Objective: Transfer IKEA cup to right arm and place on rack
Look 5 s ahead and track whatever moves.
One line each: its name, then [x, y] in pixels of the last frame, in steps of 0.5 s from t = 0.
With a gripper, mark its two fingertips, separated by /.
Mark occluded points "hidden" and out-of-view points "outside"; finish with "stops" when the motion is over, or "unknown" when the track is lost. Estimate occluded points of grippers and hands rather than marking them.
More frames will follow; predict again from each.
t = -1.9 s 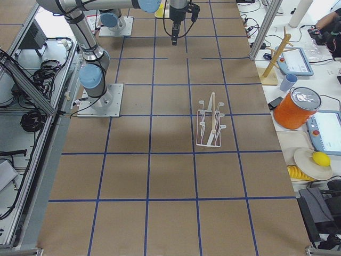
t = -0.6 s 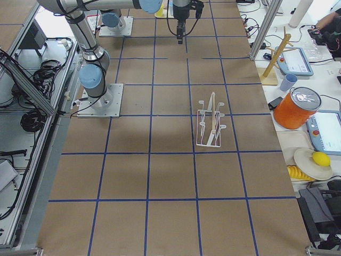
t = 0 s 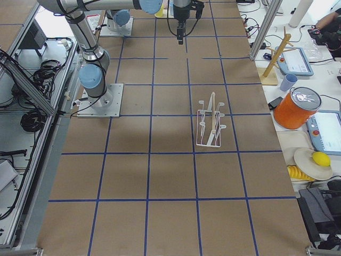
robot's right gripper: [183, 33]/[181, 44] [182, 33]/[179, 44] [180, 34]/[178, 45] [179, 34]/[177, 45] [179, 34]/[177, 45] [179, 34]/[177, 45] [180, 34]/[177, 45] [181, 29]/[177, 41] [185, 21]/[177, 34] [189, 6]/[177, 18] outside/[176, 5]

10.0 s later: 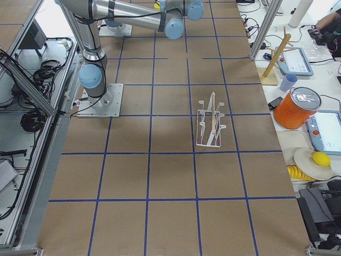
white cup: hidden hidden hidden hidden hidden hidden hidden [196, 46] [207, 59] [218, 71] [228, 82]
robot's right gripper: outside outside outside outside outside [200, 5]/[190, 11] [195, 25]/[188, 33] [200, 39]/[194, 48] [210, 48]/[204, 57] [222, 62]/[217, 71] [233, 75]/[228, 85]

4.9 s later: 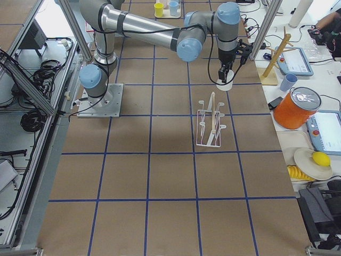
white cup: [225, 81] [234, 87] [236, 92] [236, 97] [235, 100] [233, 101] [231, 101] [232, 101] [233, 100] [233, 99] [231, 101]
robot's right gripper: [230, 73]/[225, 82] [239, 80]/[235, 89] [240, 86]/[236, 95] [241, 91]/[237, 101] [240, 94]/[235, 103] [237, 94]/[233, 104] [235, 95]/[230, 104] [233, 95]/[229, 104] [237, 93]/[233, 102] [237, 93]/[233, 102] [233, 95]/[228, 104]

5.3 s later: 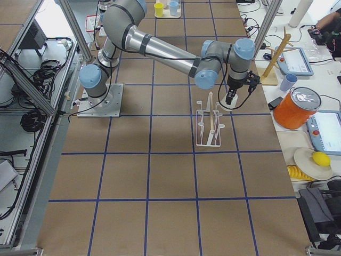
white cup: [230, 102] [233, 99] [236, 96] [234, 97] [231, 98] [227, 100] [225, 102] [224, 104] [222, 106] stops
robot's right gripper: [230, 97]/[225, 105] [233, 95]/[229, 104] [242, 89]/[238, 98] [236, 89]/[232, 98] [234, 91]/[230, 100] [232, 93]/[227, 102] [229, 94]/[225, 103] [230, 94]/[225, 103] [231, 91]/[225, 103] [232, 89]/[226, 101] [229, 82]/[223, 94]

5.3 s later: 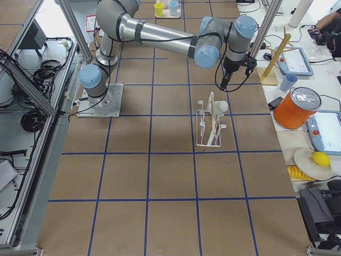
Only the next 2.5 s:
robot's right gripper: [226, 73]/[221, 85] [219, 62]/[215, 74] [210, 45]/[206, 56] [195, 33]/[191, 44] [179, 34]/[174, 44] [174, 31]/[170, 42]

